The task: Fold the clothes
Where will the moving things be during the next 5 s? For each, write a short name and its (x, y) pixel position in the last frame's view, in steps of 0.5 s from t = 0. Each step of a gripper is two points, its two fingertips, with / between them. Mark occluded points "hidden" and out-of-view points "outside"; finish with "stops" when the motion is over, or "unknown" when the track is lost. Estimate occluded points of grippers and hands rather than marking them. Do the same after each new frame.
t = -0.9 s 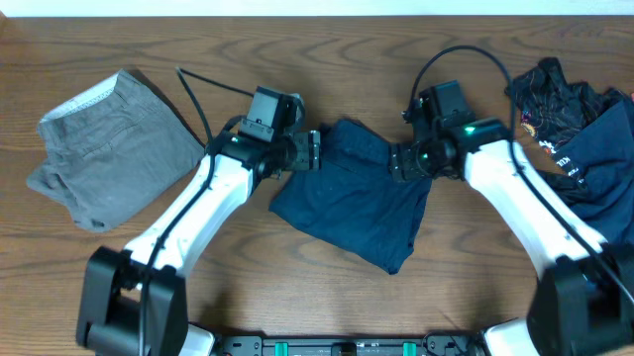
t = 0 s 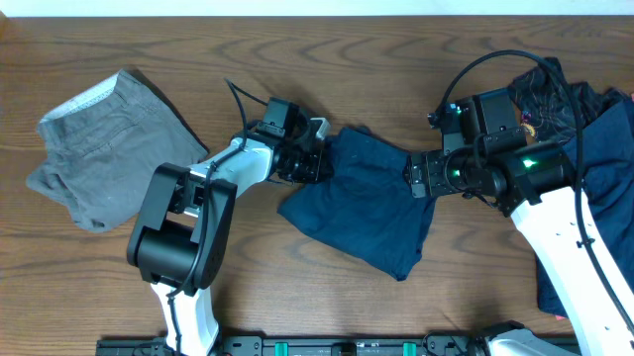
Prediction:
folded navy blue shorts: (362, 201) (211, 133) (155, 131) (133, 154) (125, 160) stops
robot's left gripper: (330, 173)/(331, 173) (197, 100)/(198, 100) (69, 149)/(73, 146) (61, 159)/(93, 129) (203, 176)/(250, 169) (203, 227)/(254, 225) (156, 240)/(217, 247) (146, 251)/(209, 260) stops
robot's right gripper: (405, 174)/(450, 168) (407, 176)/(452, 170) (408, 178)/(453, 172) (406, 178)/(455, 172) (416, 166)/(463, 167) (449, 192)/(500, 201) (480, 233)/(540, 235) (476, 260)/(534, 263) (480, 235)/(541, 233) (460, 196)/(518, 189) (454, 201)/(508, 195)

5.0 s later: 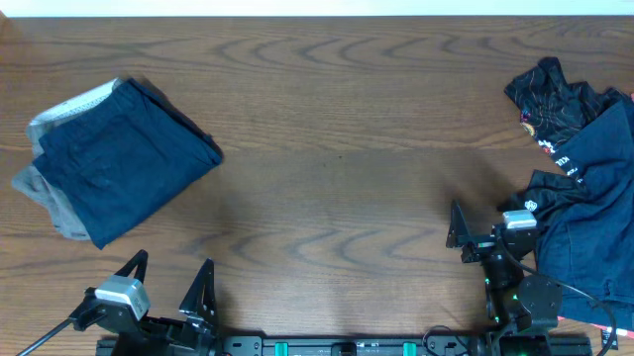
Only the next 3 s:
robot's left gripper: (148, 251)/(210, 259) (148, 251)/(210, 259) (138, 249)/(200, 246) (154, 208)/(204, 197) (162, 207)/(210, 197) stops

